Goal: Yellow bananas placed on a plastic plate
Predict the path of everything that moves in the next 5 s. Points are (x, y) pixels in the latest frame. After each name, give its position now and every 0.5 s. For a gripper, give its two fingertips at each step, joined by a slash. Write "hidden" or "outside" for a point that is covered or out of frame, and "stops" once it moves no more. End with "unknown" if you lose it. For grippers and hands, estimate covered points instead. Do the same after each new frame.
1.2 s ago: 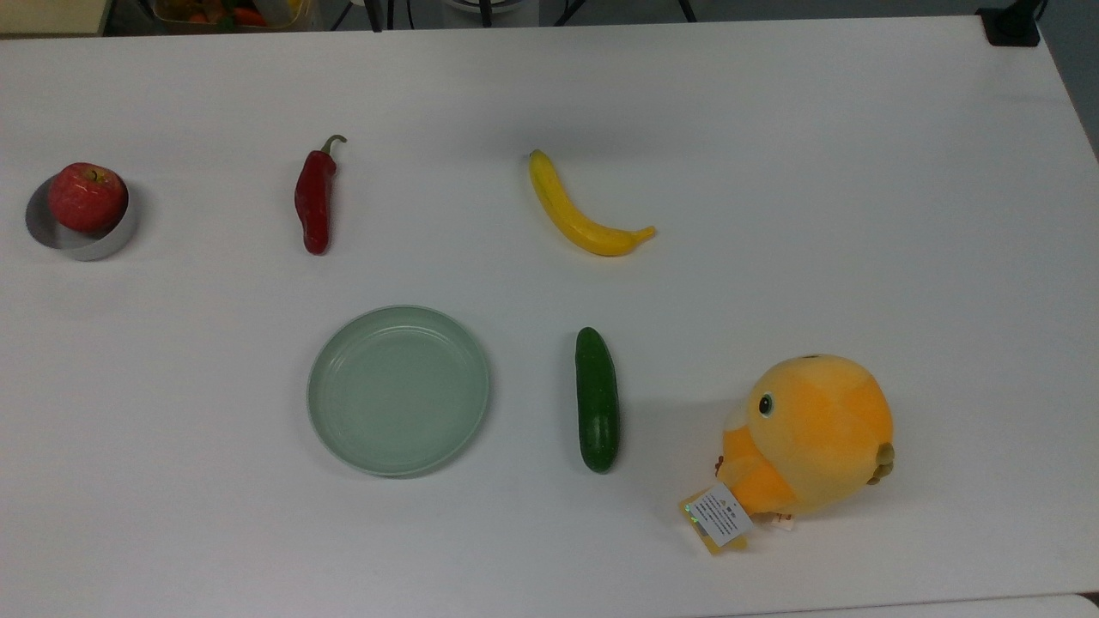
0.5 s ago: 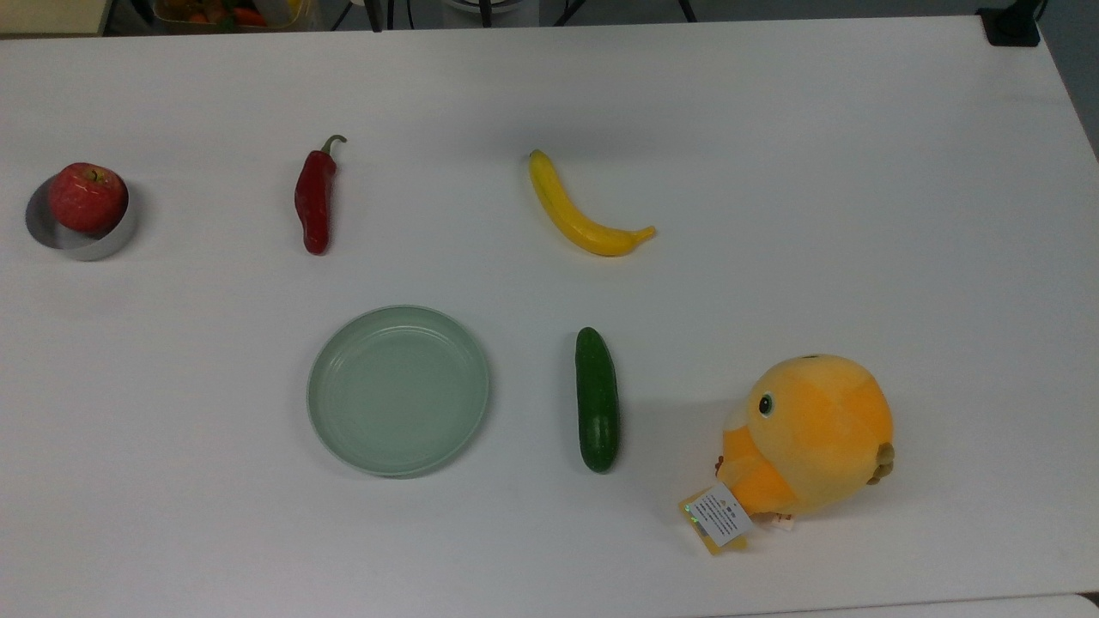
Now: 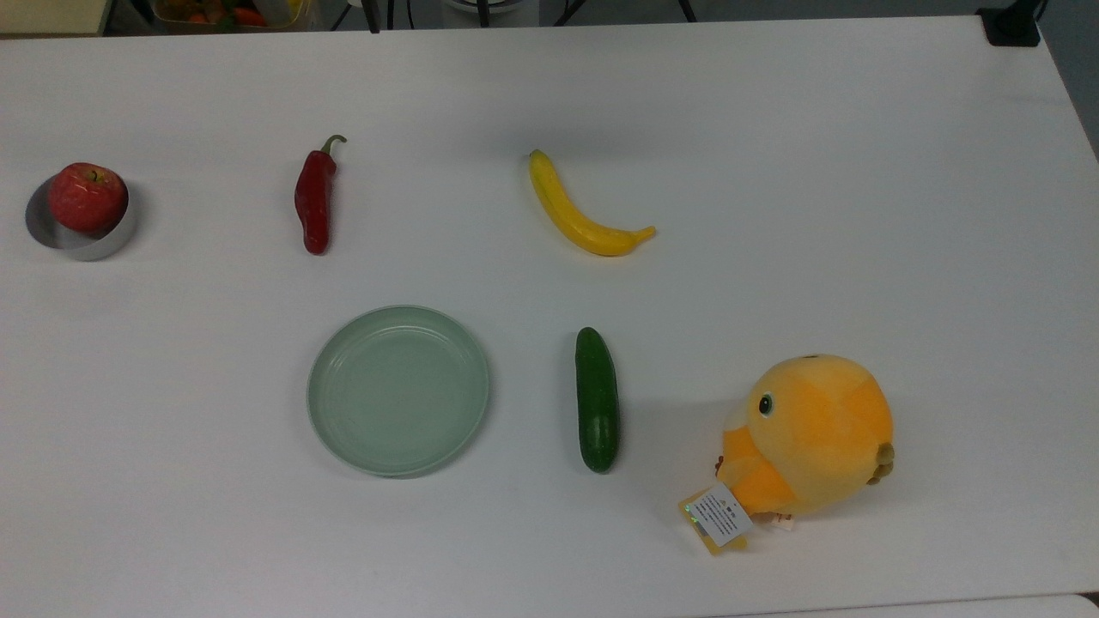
yellow banana: (582, 218) (582, 218) (582, 218) (582, 218) (582, 218) (583, 218) (585, 216) (582, 219) (534, 235) (441, 292) (381, 356)
black two-finger gripper: (374, 31)/(484, 26) (454, 103)/(553, 84) (519, 167)/(605, 140) (535, 194)/(610, 165) (529, 214)/(597, 185) (530, 221)/(586, 196) (545, 218)/(572, 204) (539, 218)/(566, 203) (487, 233)/(516, 217) (392, 291)/(423, 275) (330, 355)/(363, 338)

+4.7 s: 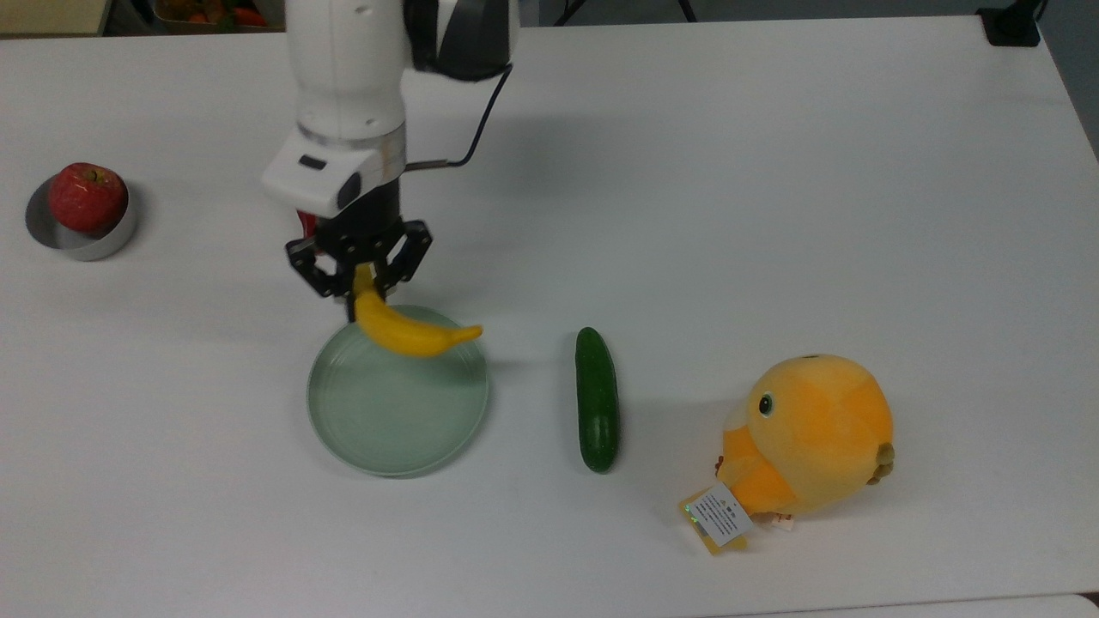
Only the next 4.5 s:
yellow banana: (400, 321) (372, 377) (393, 403) (407, 410) (410, 403) stops
black two-finger gripper: (350, 321)/(383, 304) (321, 376)/(353, 359) (340, 401)/(374, 384) (311, 400)/(396, 383) (281, 352)/(386, 339) (339, 152)/(447, 137) (376, 24)/(486, 7) outside outside (424, 14)/(532, 10)

